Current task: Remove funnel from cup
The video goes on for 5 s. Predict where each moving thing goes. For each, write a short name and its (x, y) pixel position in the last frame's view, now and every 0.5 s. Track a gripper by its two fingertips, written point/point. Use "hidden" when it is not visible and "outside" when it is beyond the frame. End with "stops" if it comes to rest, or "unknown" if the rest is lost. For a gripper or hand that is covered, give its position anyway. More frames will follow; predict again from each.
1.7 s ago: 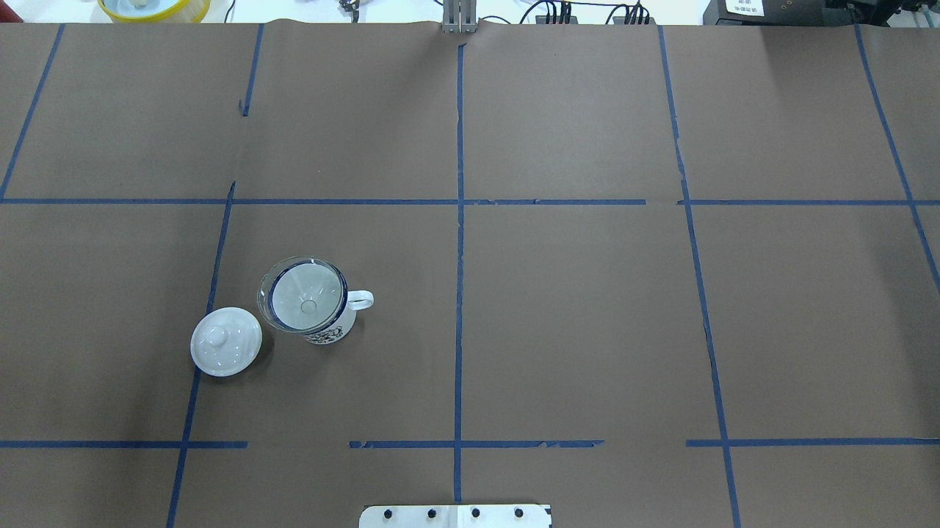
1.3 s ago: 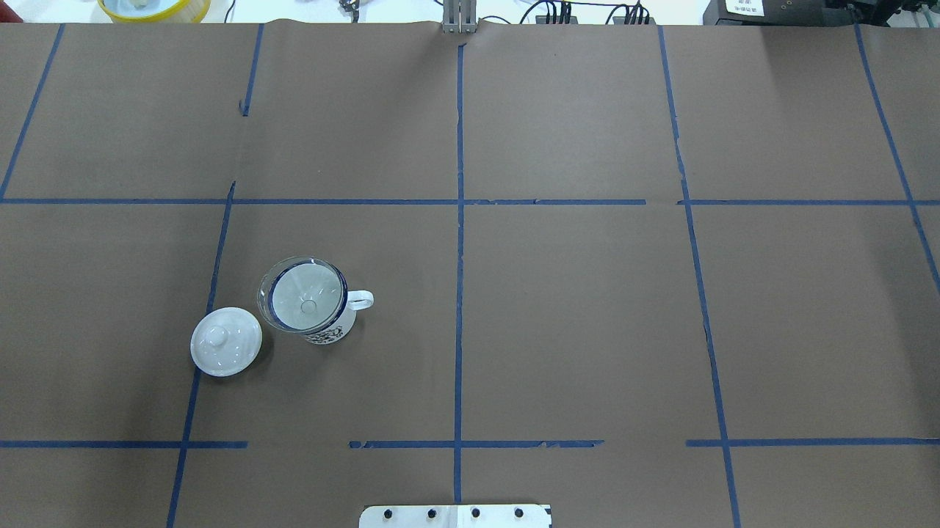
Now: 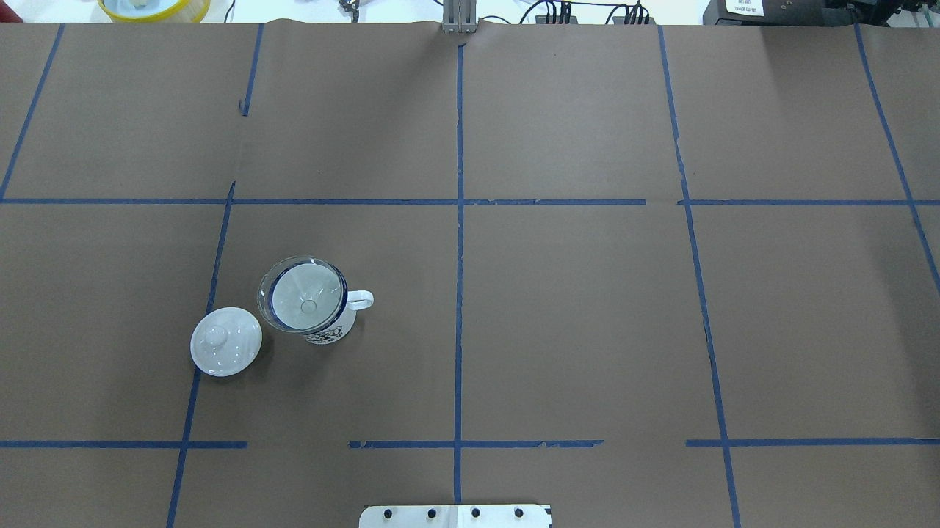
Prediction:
clear glass funnel: (303, 296) (303, 296) (303, 296) (303, 296) (303, 296) (302, 296) (300, 277) (307, 212) (310, 156) (307, 124) (305, 125)
robot's left gripper: outside (157, 133)/(212, 136) (275, 205)/(339, 205) (303, 267)/(366, 270) (316, 288)/(371, 291) (341, 293)/(346, 293) (331, 282)/(334, 282) (326, 207)/(329, 207) (328, 109)/(329, 107) (308, 88)/(309, 86) (306, 98)/(307, 94)

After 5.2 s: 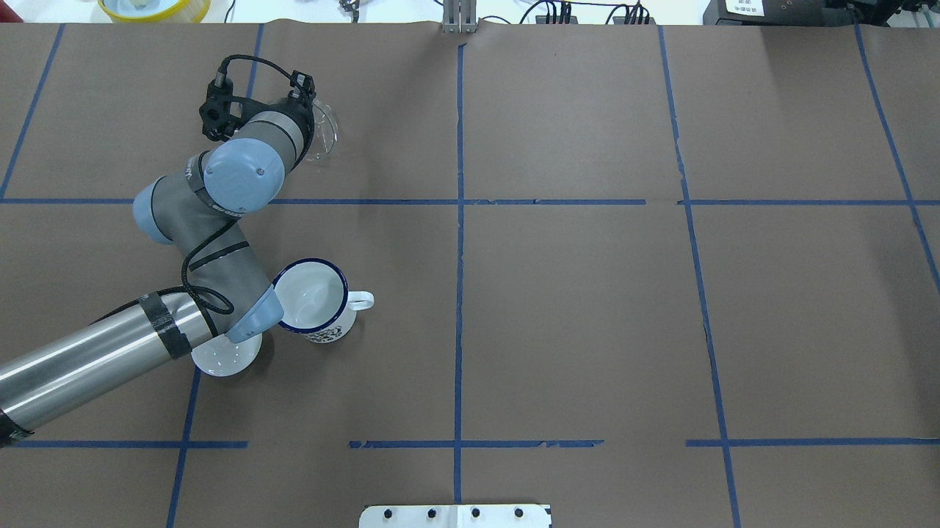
robot's left gripper: (307, 104)/(310, 94) (300, 113)/(322, 75) (237, 150)/(286, 133) (152, 186)/(206, 195) (146, 254)/(202, 268) (177, 310)/(233, 320) (187, 327)/(239, 335) (193, 328)/(239, 335) (201, 326)/(244, 333) (210, 326)/(235, 330) (207, 327)/(234, 331)

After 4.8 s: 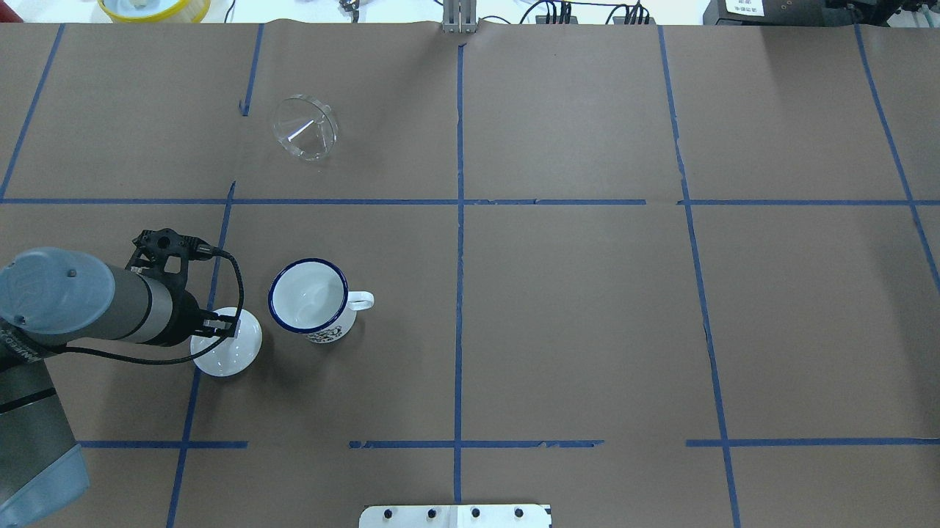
white lid with knob: (226, 342) (223, 342) (220, 342) (243, 321) (266, 299) (288, 279) (295, 290) (302, 300) stops
robot's left gripper: (208, 326)/(234, 330) (208, 327)/(232, 331) (207, 328)/(227, 331) (189, 304)/(211, 307) (232, 264)/(255, 266) (273, 260)/(296, 261) (280, 270)/(303, 271) (288, 282)/(312, 282) stops

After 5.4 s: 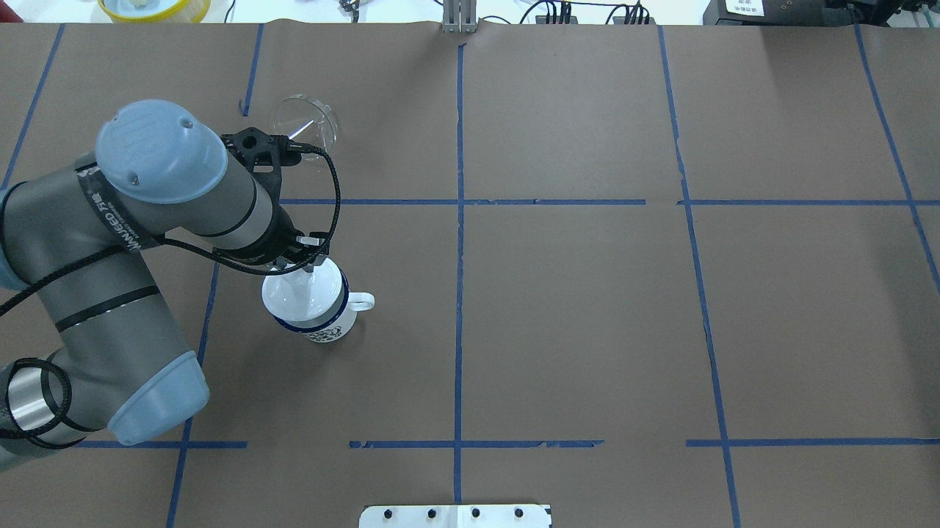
robot's left gripper: (288, 266)/(310, 266) (283, 258)/(305, 259) (284, 260)/(307, 261) (285, 262)/(308, 263) (286, 263)/(309, 264) (284, 263)/(310, 264) (263, 258)/(324, 261) (186, 200)/(244, 221) outside/(1, 176) outside outside

